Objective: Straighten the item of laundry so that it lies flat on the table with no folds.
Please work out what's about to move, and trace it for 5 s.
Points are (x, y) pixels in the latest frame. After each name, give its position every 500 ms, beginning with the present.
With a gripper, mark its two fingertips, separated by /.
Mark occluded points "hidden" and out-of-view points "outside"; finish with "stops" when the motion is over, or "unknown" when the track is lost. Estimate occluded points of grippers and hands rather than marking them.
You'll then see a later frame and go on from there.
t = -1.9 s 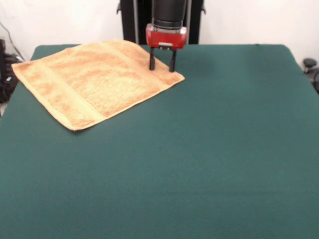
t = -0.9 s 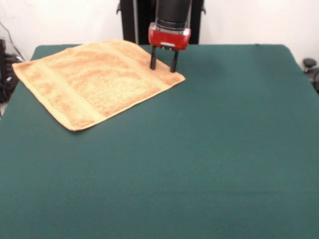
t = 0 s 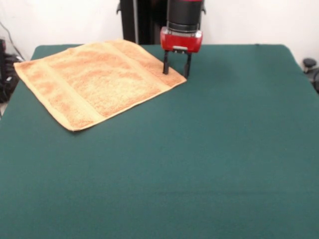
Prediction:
orange towel: (97, 80) (97, 80) (99, 79) (99, 79) (99, 79) (100, 79) (100, 80) (101, 81) (102, 81) (103, 82) (105, 83)
gripper: (185, 77)/(170, 75) (185, 77)/(170, 75) (179, 77)/(174, 76) (176, 77)/(176, 77) (176, 77)/(176, 77) (176, 78)/(176, 78) (177, 80)/(177, 80) (178, 81)/(178, 81) (178, 84)/(178, 83) (179, 85)/(179, 85) (182, 92)/(182, 92)

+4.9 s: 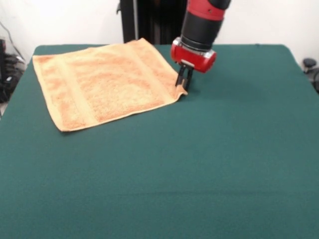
orange towel: (104, 83) (106, 84) (108, 84) (109, 85) (110, 86) (110, 86) (112, 87) (116, 89) (122, 92) (124, 94) (125, 95)
gripper: (181, 91)/(181, 91) (182, 94)/(182, 94) (182, 96)/(182, 96) (181, 98)/(181, 98) (180, 100)/(180, 100) (179, 102)/(179, 102) (178, 106)/(178, 106) (179, 115)/(179, 115) (185, 137)/(181, 125) (185, 141)/(181, 129) (186, 141)/(182, 129)

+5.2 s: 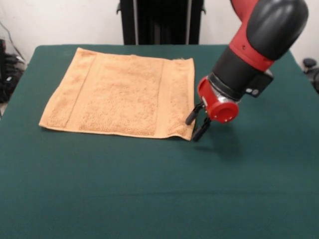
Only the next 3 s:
gripper: (190, 140)/(186, 127) (212, 113)/(208, 102) (230, 78)/(222, 70) (246, 71)/(233, 64) (223, 67)/(211, 60) (219, 63)/(208, 56) (205, 55)/(197, 48)

